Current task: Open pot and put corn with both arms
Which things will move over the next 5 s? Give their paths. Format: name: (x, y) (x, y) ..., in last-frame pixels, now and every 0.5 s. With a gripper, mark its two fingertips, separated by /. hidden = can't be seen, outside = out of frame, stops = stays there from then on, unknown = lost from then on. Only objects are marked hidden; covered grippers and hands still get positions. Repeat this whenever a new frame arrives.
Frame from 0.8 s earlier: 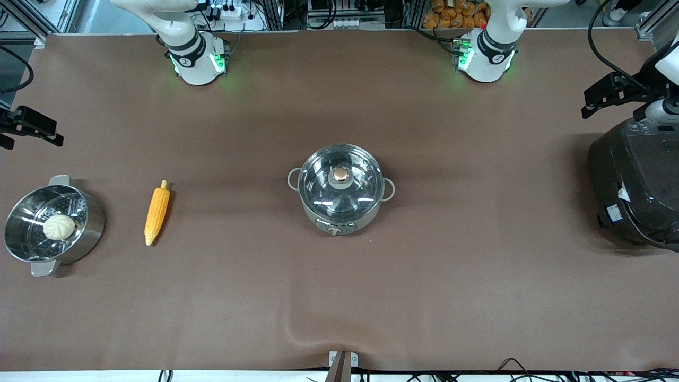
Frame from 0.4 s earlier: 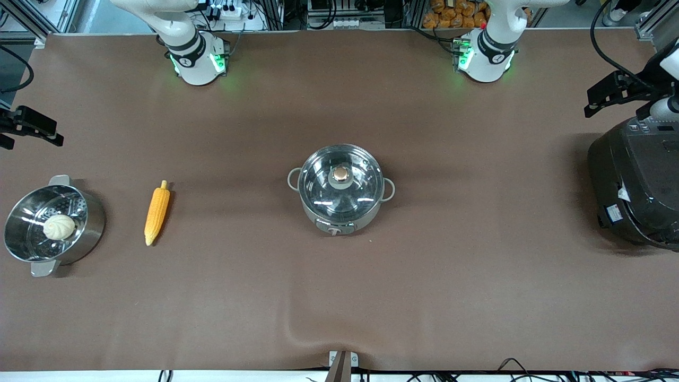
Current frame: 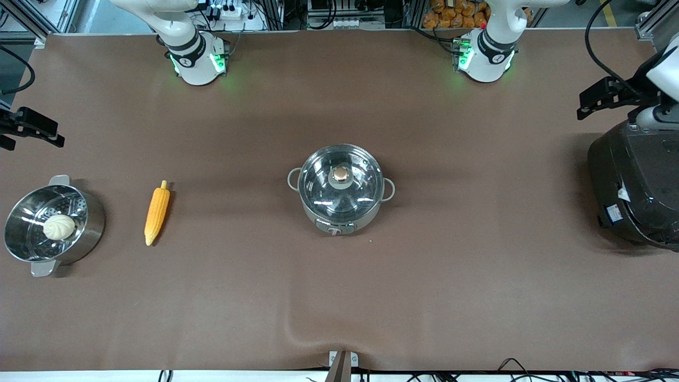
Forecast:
yellow corn cob: (157, 213) (157, 213) (157, 213) (157, 213) (155, 213) (149, 212) (150, 215) (168, 219) (207, 215) (259, 205) (311, 195)
glass pot lid with knob: (341, 181) (341, 181) (341, 181) (341, 181) (341, 181) (341, 181) (341, 181) (354, 186) (387, 195) (425, 201) (462, 208)
robot's left gripper: (579, 117)/(626, 119) (525, 134)/(565, 141) (440, 166)/(477, 166) (355, 176)/(388, 169) (330, 177)/(361, 169) (328, 180)/(358, 172) (331, 181)/(350, 174) (332, 181)/(348, 175) (412, 199)/(429, 189) (479, 226)/(495, 217) (481, 214)/(495, 208)
robot's right gripper: (17, 147)/(62, 144) (58, 184)/(98, 180) (112, 214)/(144, 211) (134, 214)/(162, 212) (142, 210)/(166, 209) (149, 210)/(161, 210) (139, 211)/(151, 210) (166, 218)/(178, 215) (216, 210)/(228, 207) (323, 174)/(335, 173) (325, 185)/(347, 184)

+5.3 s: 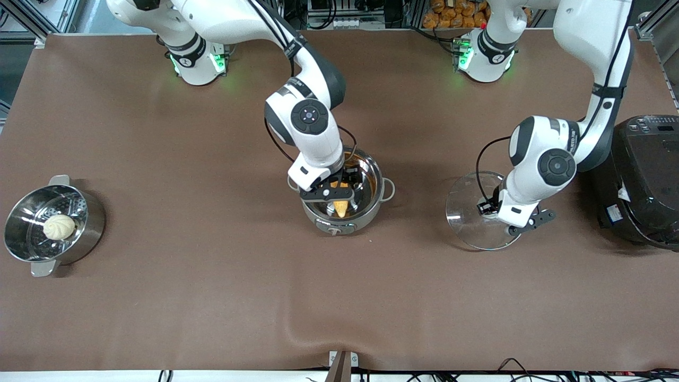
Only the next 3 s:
robot's left gripper: (483, 212)/(497, 205) (480, 214)/(495, 207) (488, 215)/(516, 203) (525, 169)/(562, 160) (570, 117)/(618, 118) (571, 112)/(618, 115) (573, 118)/(621, 123)
robot's right gripper: (320, 187)/(351, 186) (217, 210)/(251, 216) (126, 182)/(168, 184) (47, 153)/(91, 153) (32, 171)/(74, 171) (36, 169)/(78, 168) (31, 162)/(74, 160)

